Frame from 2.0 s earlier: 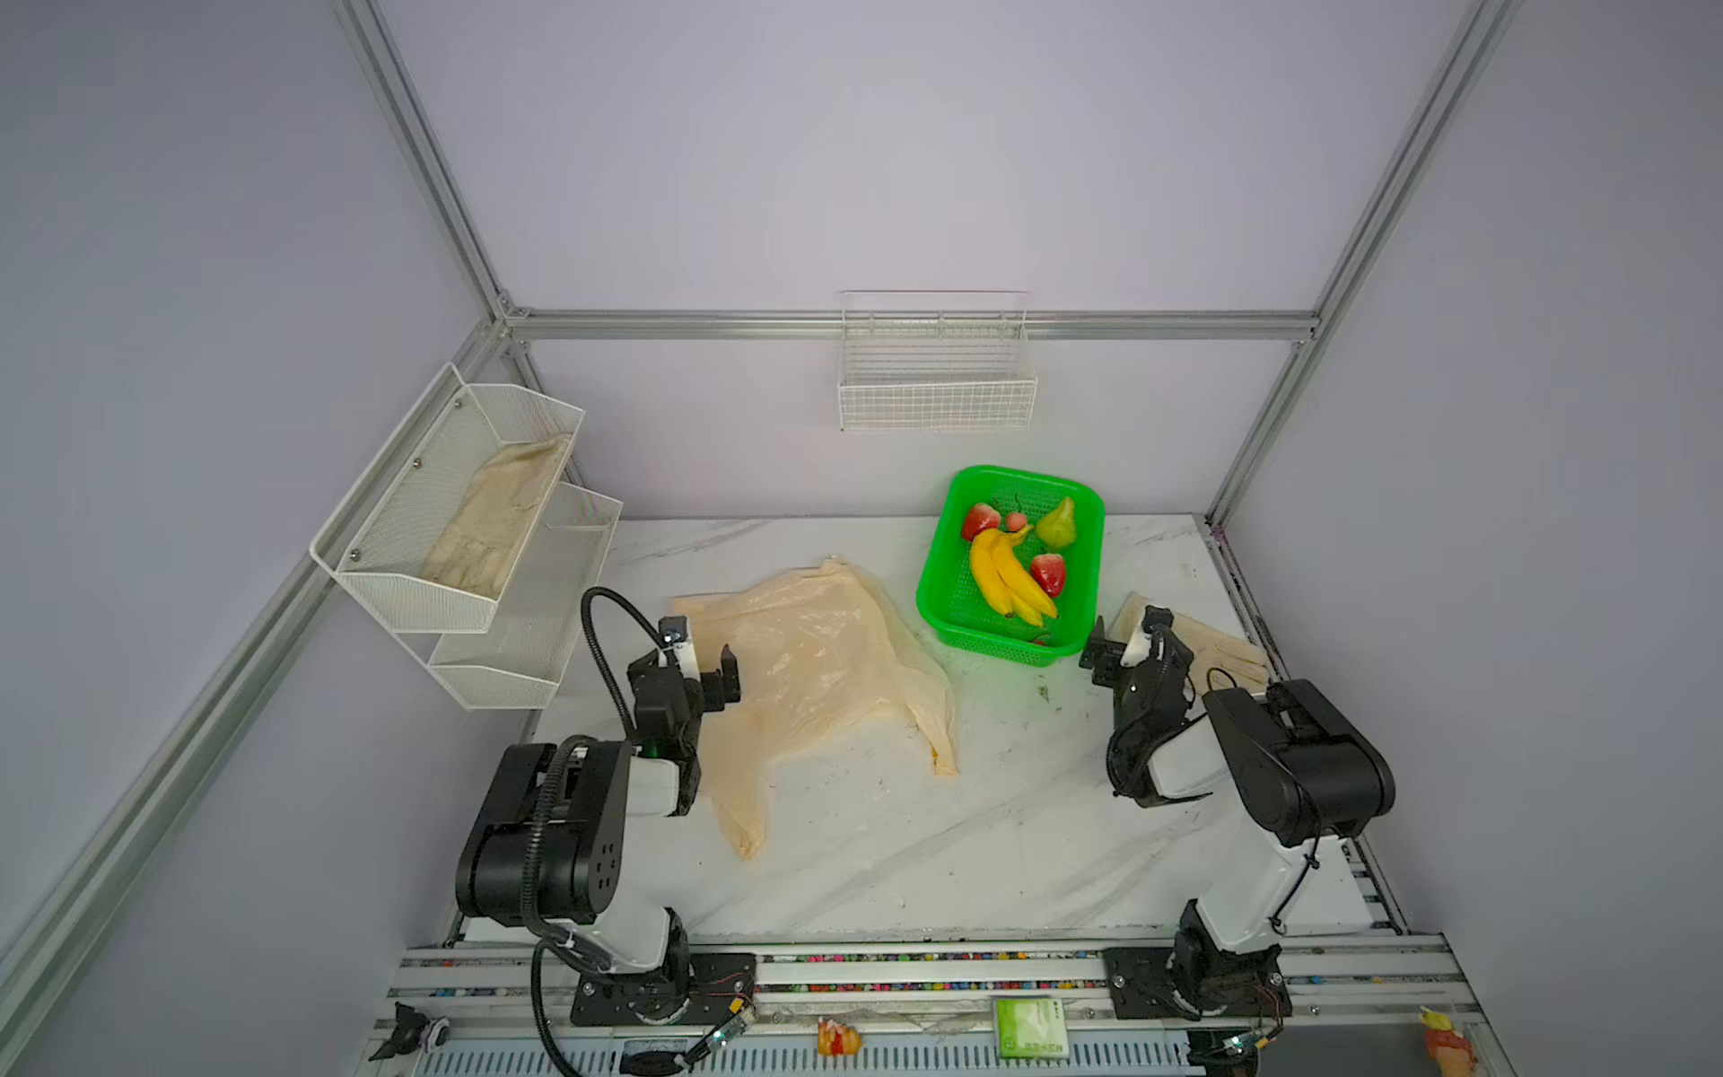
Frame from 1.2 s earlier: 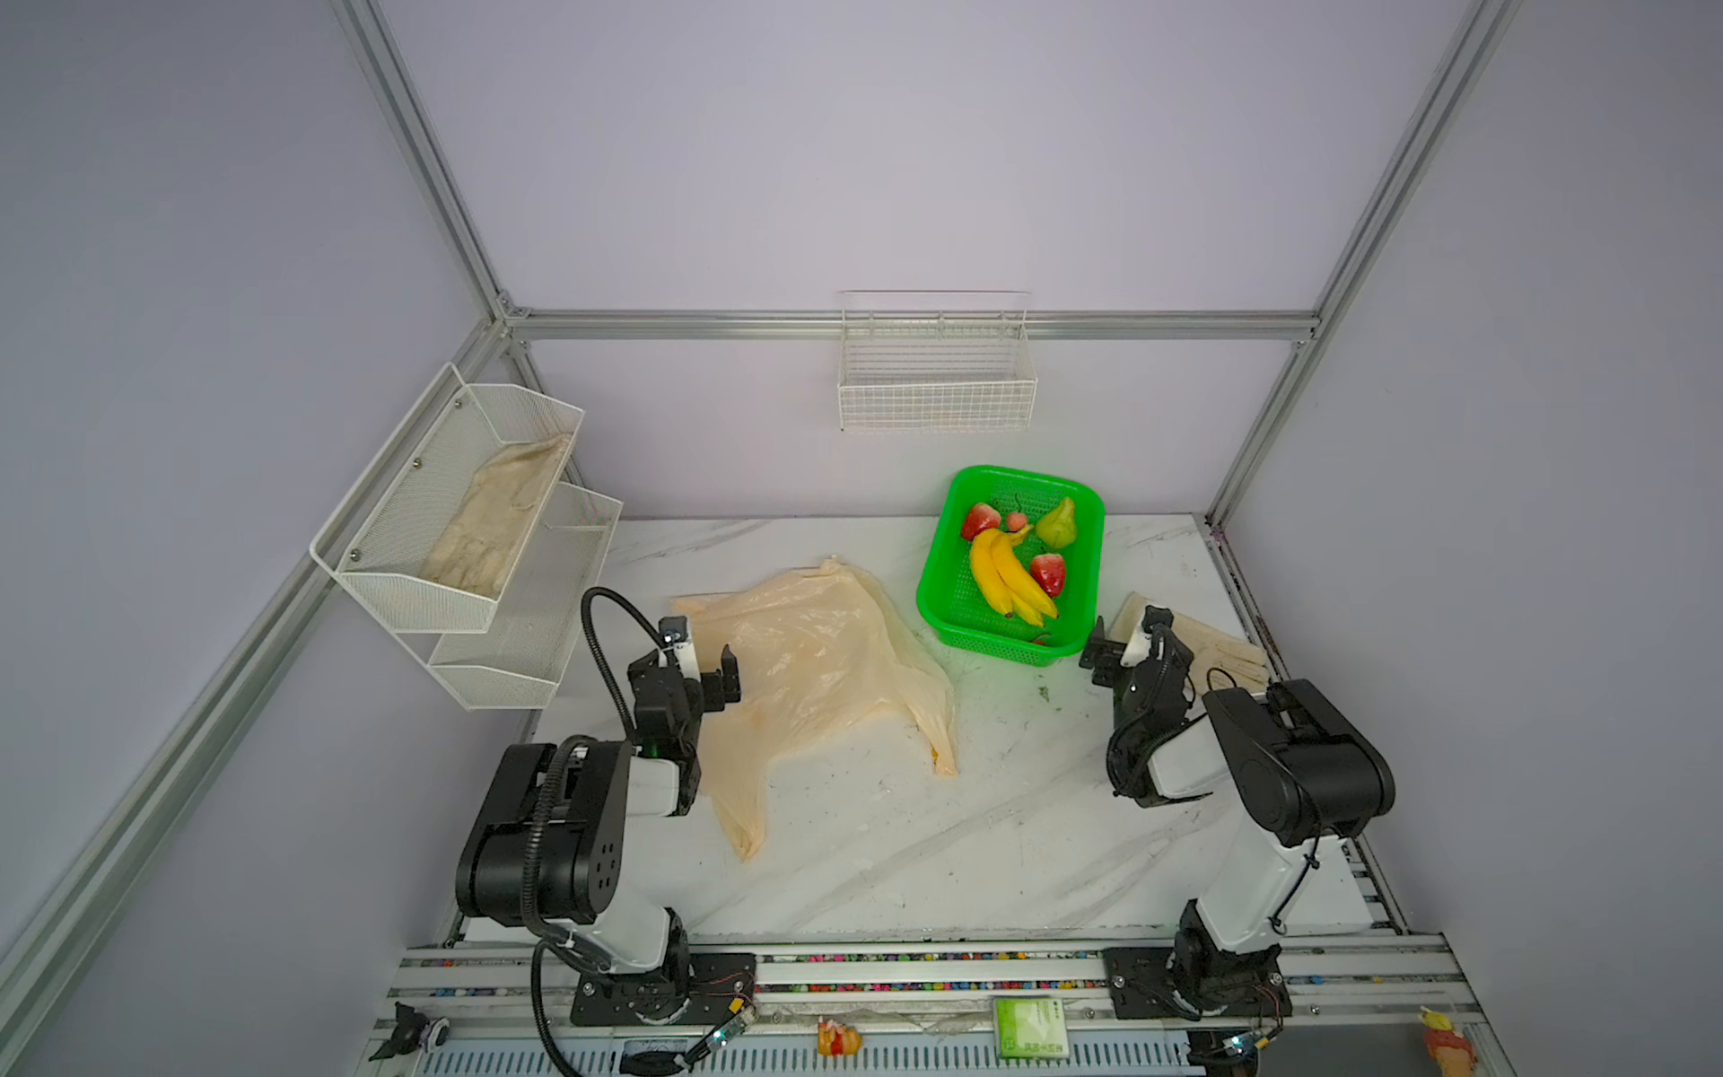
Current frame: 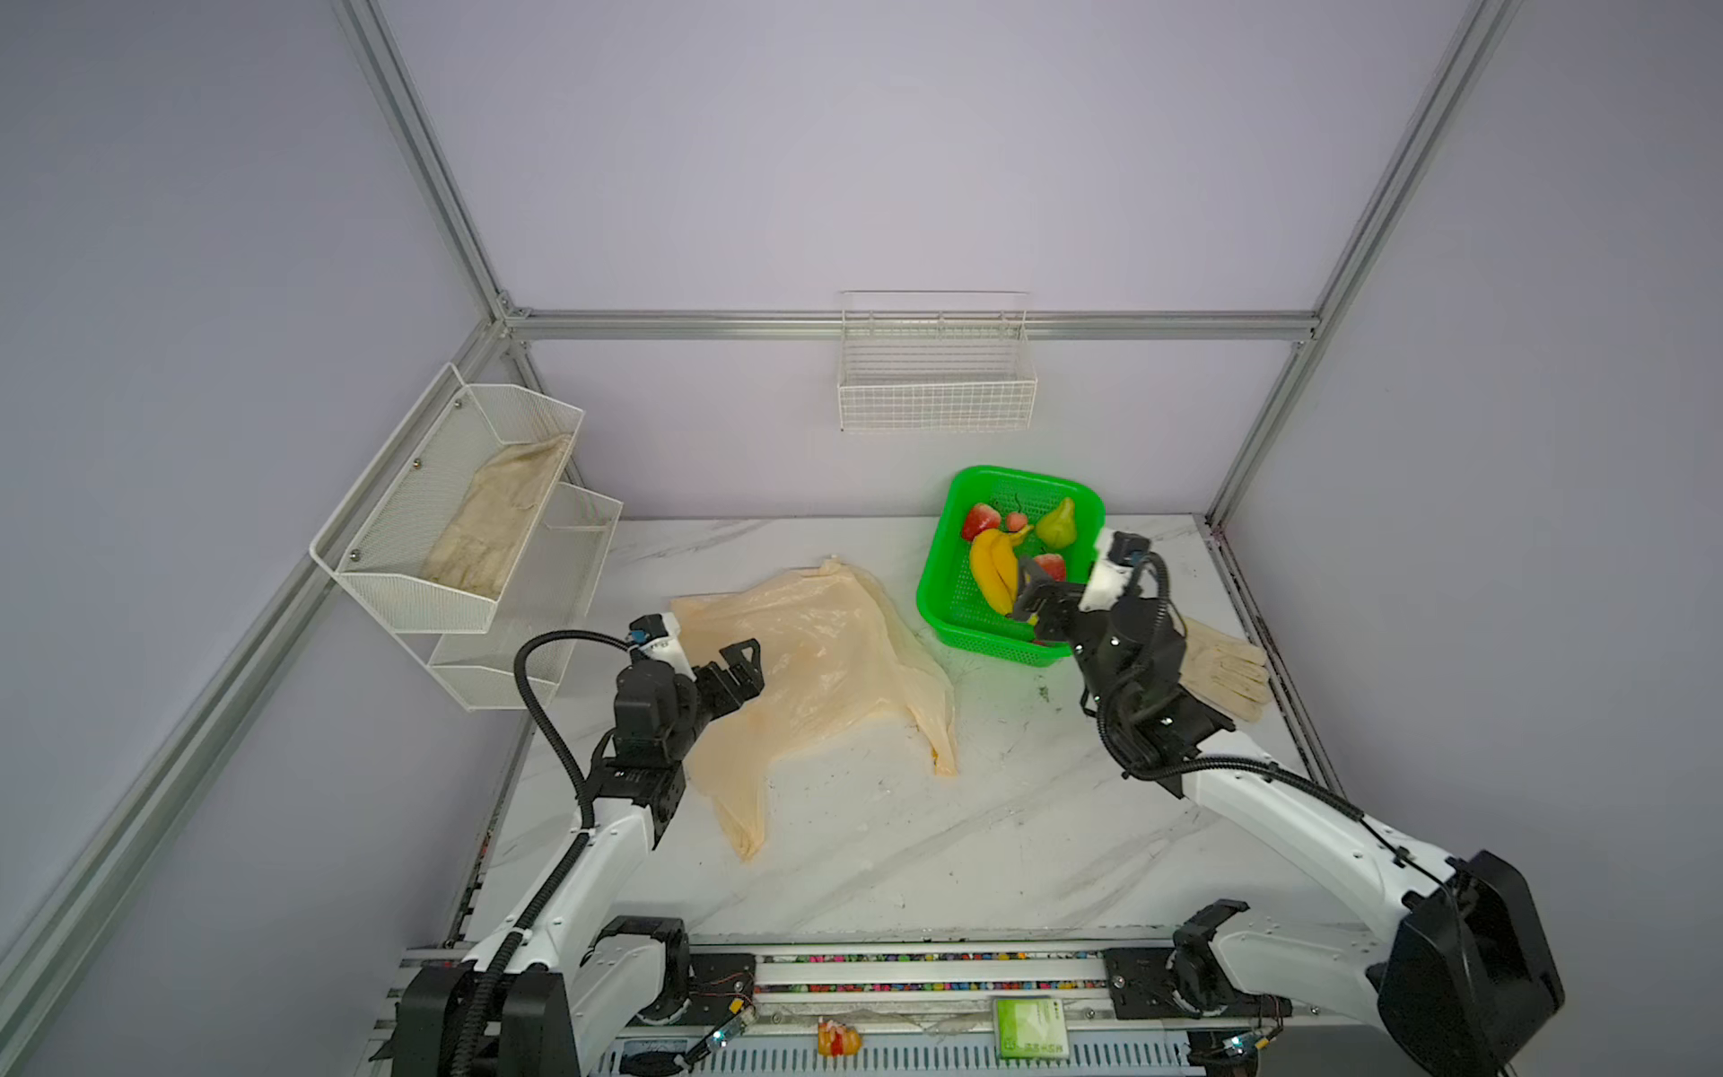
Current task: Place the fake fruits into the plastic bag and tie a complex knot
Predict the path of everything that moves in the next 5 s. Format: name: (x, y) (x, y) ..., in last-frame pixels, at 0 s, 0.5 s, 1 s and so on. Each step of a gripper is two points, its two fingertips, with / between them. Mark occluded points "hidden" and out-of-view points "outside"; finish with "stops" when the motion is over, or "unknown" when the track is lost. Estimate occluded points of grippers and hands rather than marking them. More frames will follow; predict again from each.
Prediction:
beige plastic bag: (805, 670) (805, 670) (800, 665) (812, 669) (806, 675) (802, 680) (794, 701) (772, 702) (781, 697) stops
robot's left gripper: (702, 667)/(755, 644) (766, 688)/(828, 683) (772, 651)/(838, 658) (824, 643)/(882, 685) (846, 666)/(878, 691) (858, 661)/(859, 662) (827, 638)/(829, 638) (797, 632)/(798, 632) (795, 622)/(796, 622) stops
robot's right gripper: (1027, 558)/(1092, 566) (917, 731)/(963, 710) (932, 700)/(933, 700) (928, 620)/(929, 620) (922, 628)/(923, 627) (918, 634)/(919, 634) (873, 597)/(906, 583) (963, 564)/(1022, 551) (956, 602)/(1003, 605) (1034, 592)/(1081, 603) (987, 559)/(1040, 549)

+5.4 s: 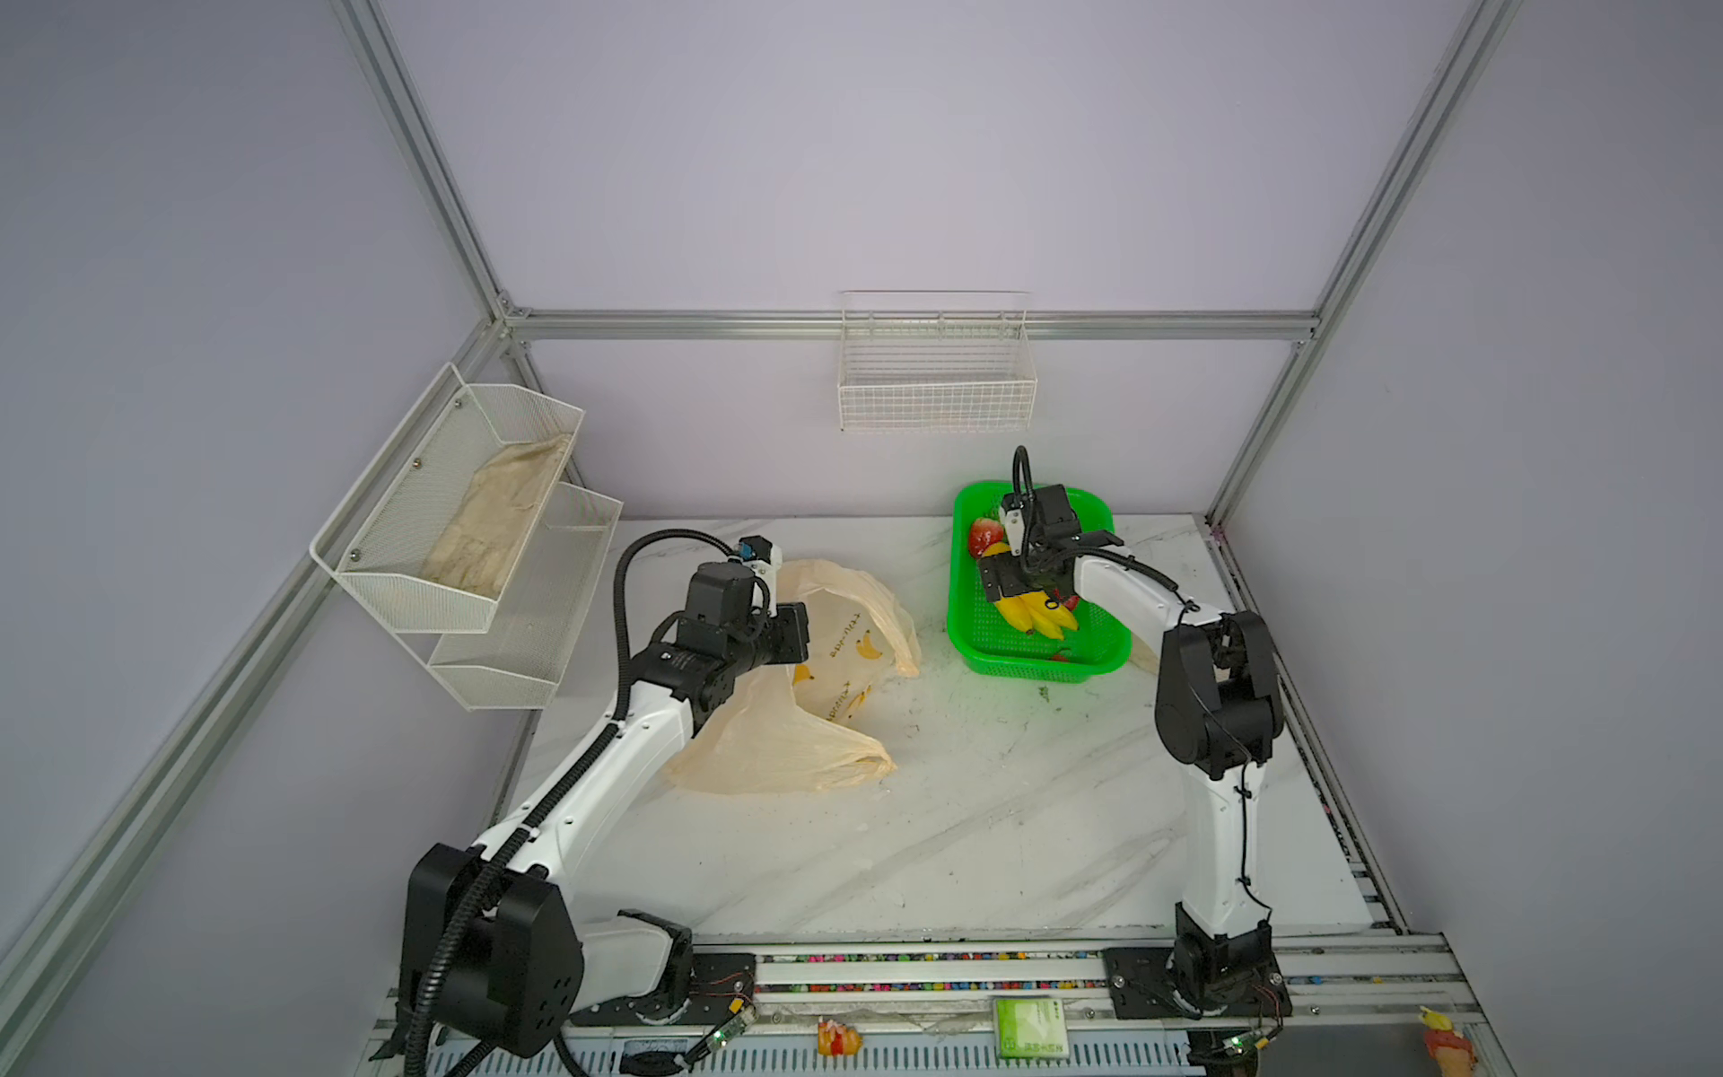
yellow banana bunch: (1026, 595) (1023, 598) (1025, 595) (1015, 602) (969, 709) (942, 746) (931, 761) (921, 754) (931, 722) (947, 704) (957, 701)
robot's left gripper: (805, 619)/(806, 619) (807, 617)/(809, 617) (809, 618)/(811, 618) (812, 613)/(813, 613) (807, 609)/(808, 609) (818, 614)/(820, 614) (818, 616)/(819, 616) (818, 617)/(820, 617) (830, 624)/(831, 624) stops
robot's right gripper: (984, 580)/(1037, 567) (985, 601)/(1029, 585) (984, 599)/(1023, 585) (978, 578)/(1018, 567) (944, 731)/(963, 706) (899, 779)/(912, 751) (912, 785)/(918, 751) (899, 795)/(904, 762) (903, 727)/(925, 700) (921, 718)/(939, 692) (931, 714)/(942, 694)

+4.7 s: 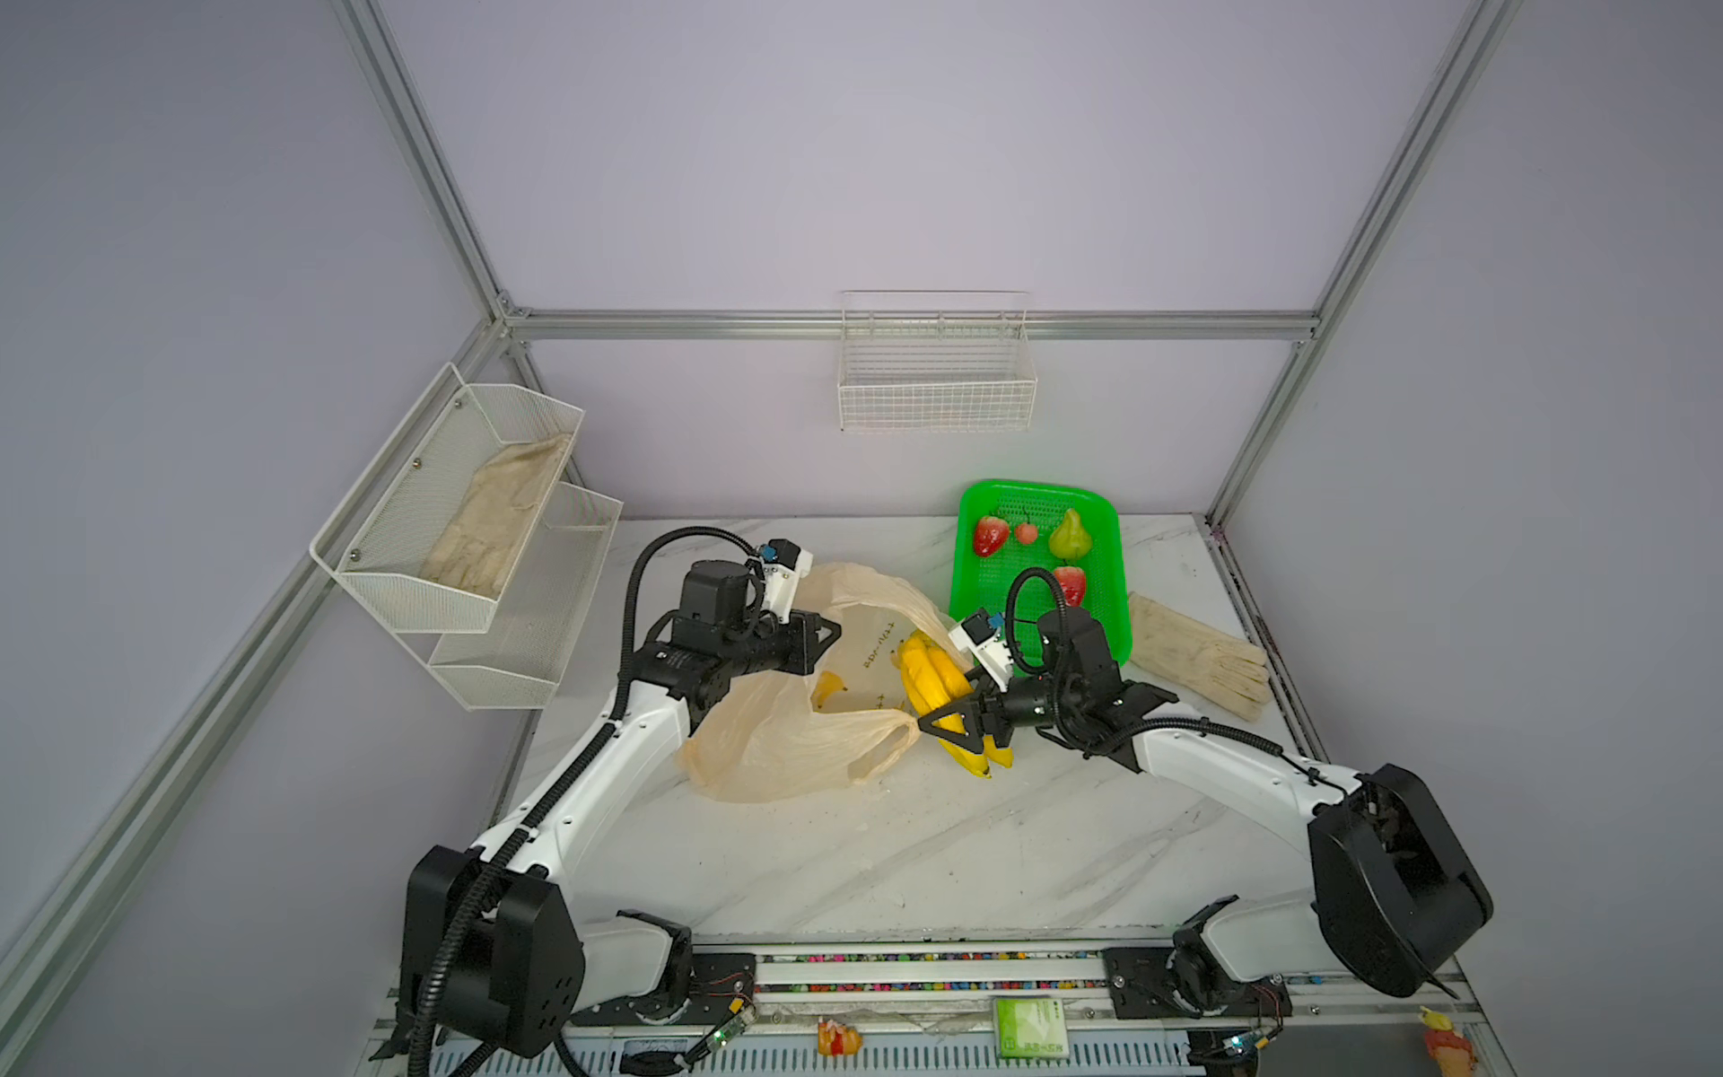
beige plastic bag: (810, 687) (810, 692) (810, 697) (818, 691) (825, 685) (832, 679) (837, 681) (840, 680) (845, 664) (841, 671) (834, 677)
yellow banana bunch: (950, 703) (961, 700) (910, 684) (905, 679) (899, 673) (894, 668) (894, 666) (890, 666) (884, 658) (880, 666) (858, 670)
robot's left gripper: (838, 630)/(839, 630) (840, 631)/(842, 631) (851, 632)/(852, 632) (867, 642)/(867, 642) (874, 626)/(875, 626) (889, 617)/(890, 617) (889, 612)/(890, 612) (896, 618)/(897, 618) (895, 608)/(896, 607) (863, 604)/(864, 604) (868, 620)/(869, 619)
robot's right gripper: (923, 722)/(937, 697) (935, 707)/(946, 690) (874, 694)/(899, 675) (856, 641)/(887, 639) (855, 640)/(886, 649) (855, 645)/(888, 655) (866, 644)/(895, 657) (854, 641)/(876, 660) (837, 646)/(866, 662) (858, 669)/(895, 672) (854, 672)/(887, 675)

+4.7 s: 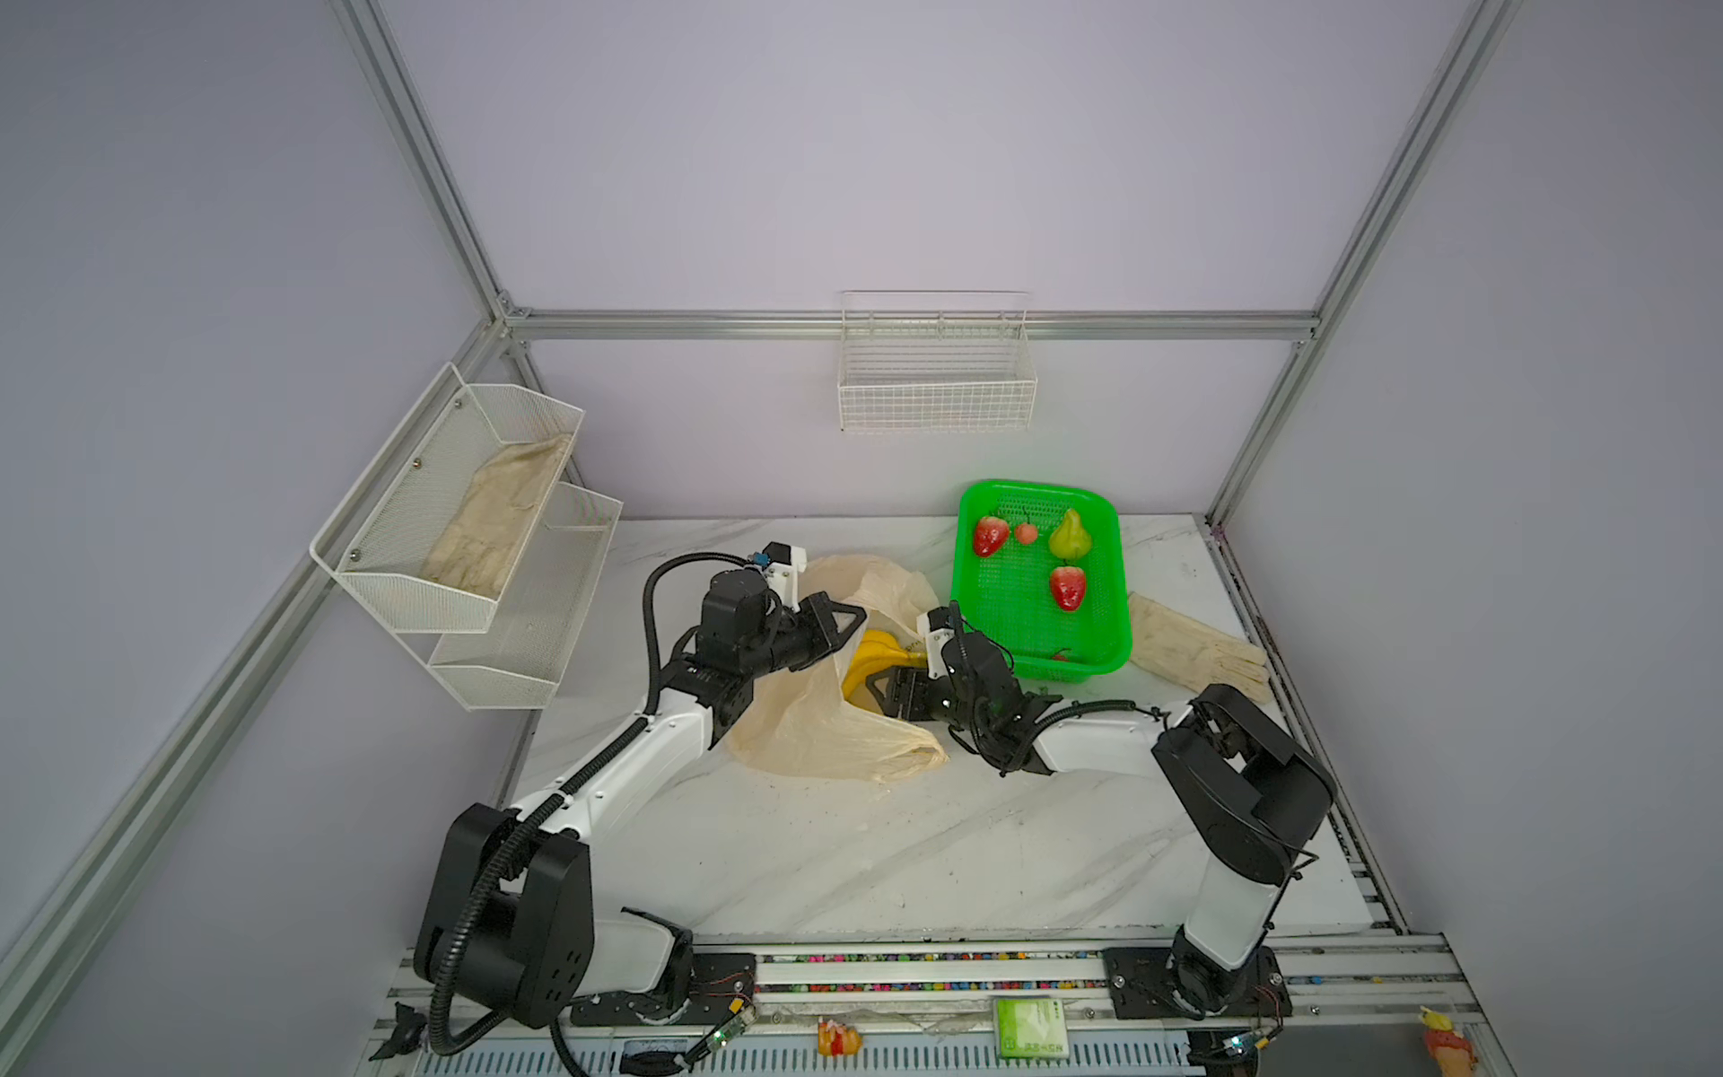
red strawberry: (1069, 587) (1069, 587) (1069, 587) (1069, 587) hidden hidden (1065, 591) (1059, 596) (1045, 593) (999, 623) (913, 707)
robot's right gripper: (870, 679)/(907, 679) (824, 659)/(852, 662) (824, 668)/(859, 663) (877, 678)/(920, 659) (963, 596)/(1007, 581) (1031, 559)/(1086, 553) (1034, 574)/(1084, 561) (1033, 586)/(1074, 577) (1027, 586)/(1059, 581) (955, 581)/(986, 572) (892, 719)/(914, 697)

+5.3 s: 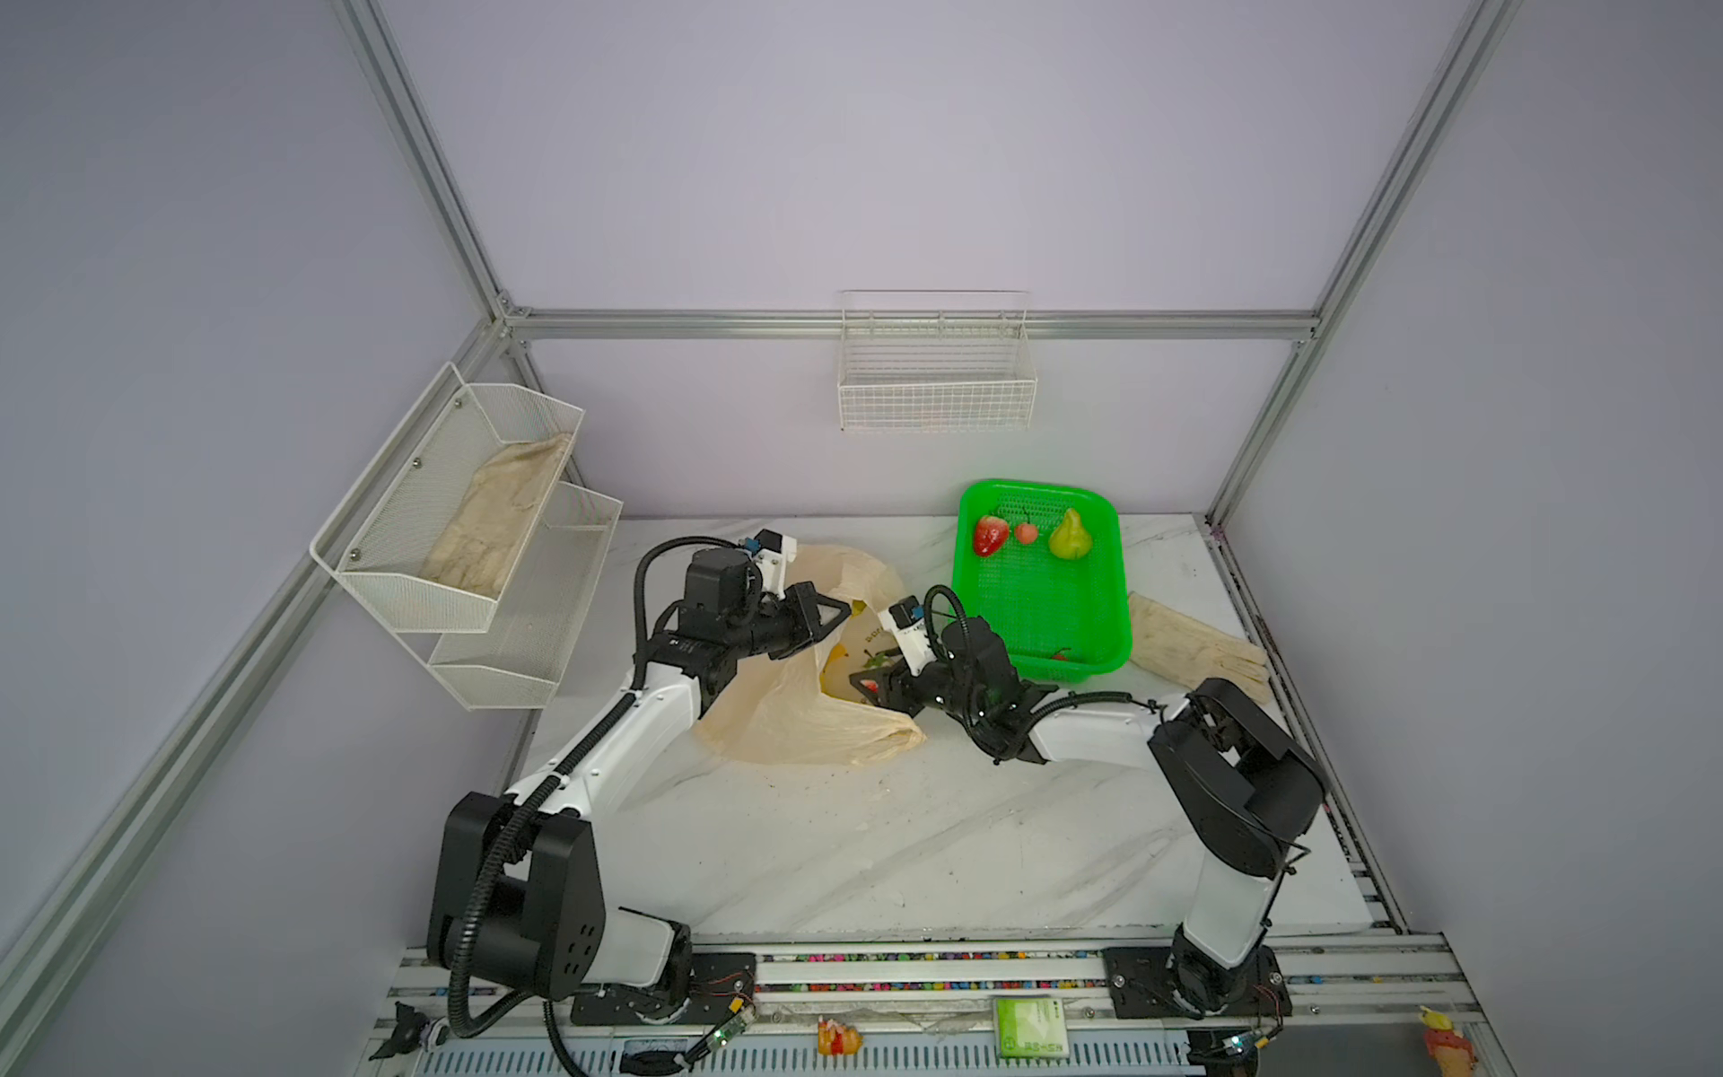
red strawberry: (872, 684) hidden hidden hidden hidden (837, 654) stops
robot's right gripper: (853, 678)/(877, 659) (833, 638)/(863, 628) (832, 634)/(862, 632) (815, 631)/(857, 634) (816, 653)/(867, 639) (825, 670)/(843, 664) (831, 672)/(863, 660) (876, 695)/(902, 671) (1005, 562)/(1049, 557) (1015, 611)/(1062, 603) (1038, 627)/(1083, 622)

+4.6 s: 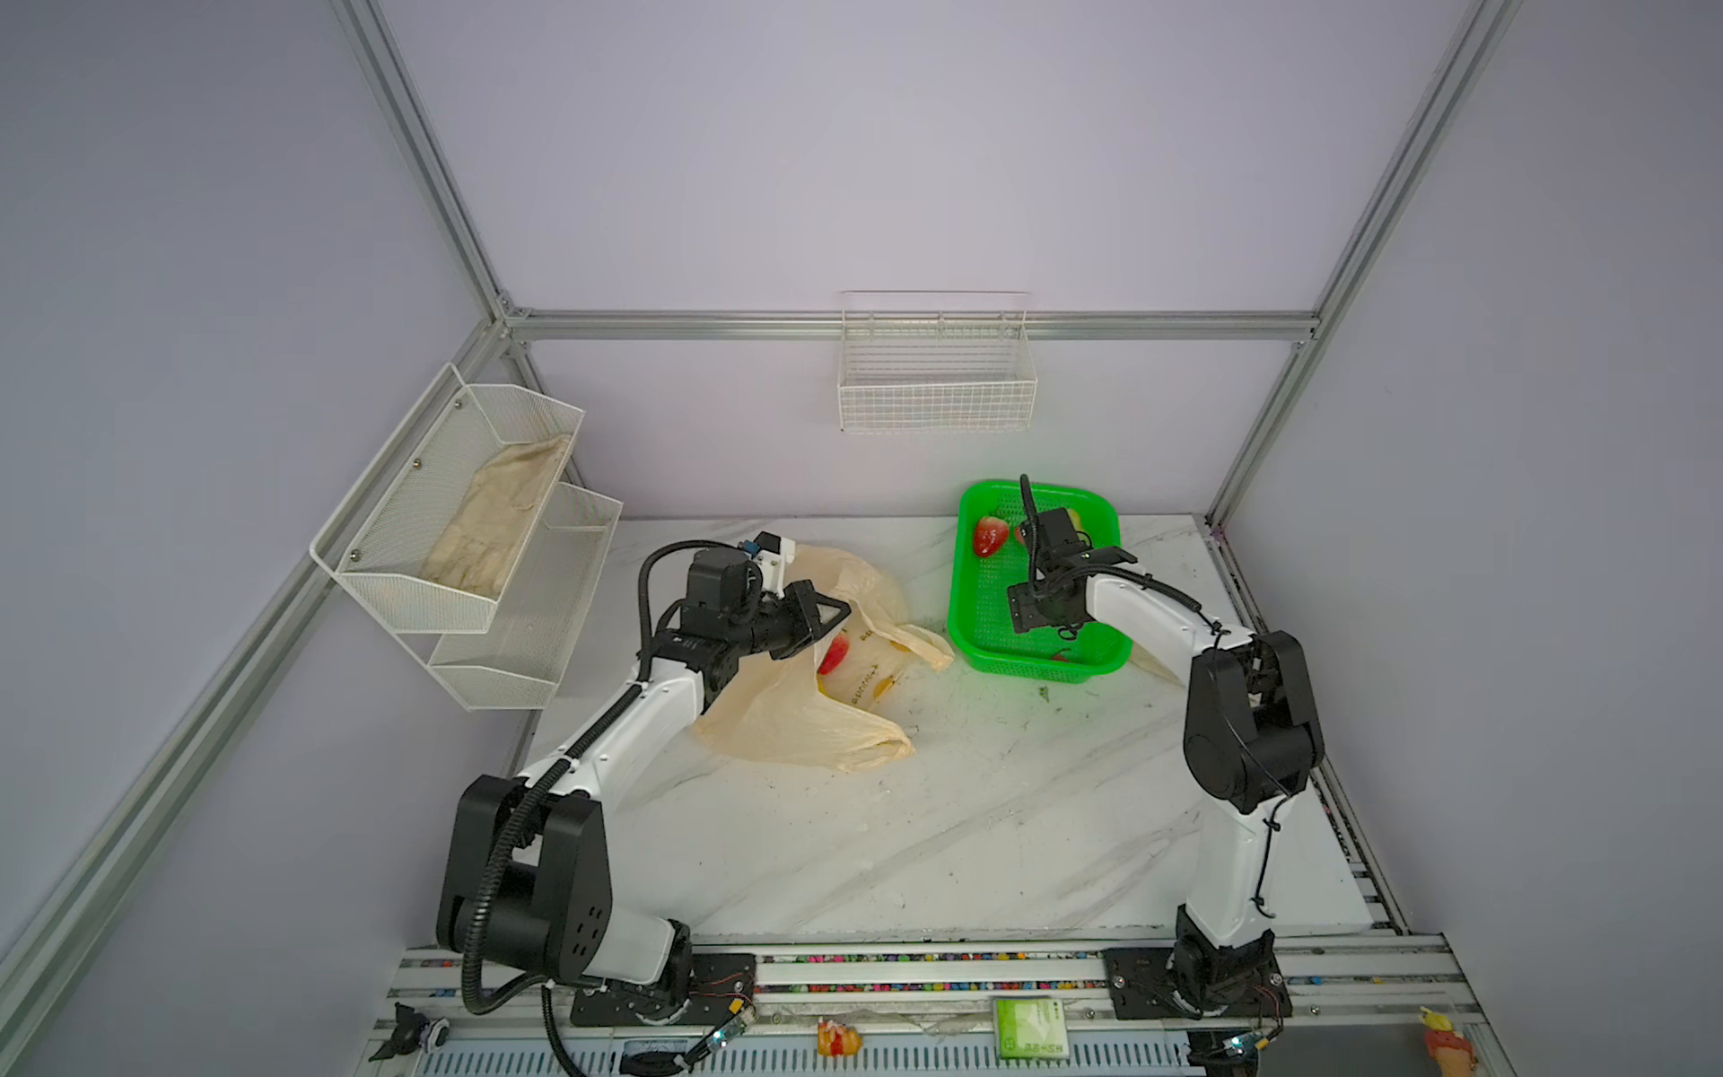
small dark red cherry with stem: (1061, 654) (1061, 654) (1061, 654) (1056, 655) (1049, 657) (1047, 657) (1045, 661) (1044, 662) (1024, 638) (942, 657) (865, 675)
robot's right gripper: (1023, 613)/(1071, 605) (1042, 631)/(1086, 628) (1042, 645)/(1083, 646) (1043, 664)/(1072, 664) (1039, 651)/(1054, 652) (1029, 632)/(1058, 635) (1036, 659)/(1068, 660) (1035, 672)/(1058, 673) (1024, 632)/(1046, 635) (935, 654)/(954, 649) (856, 679)/(874, 669)

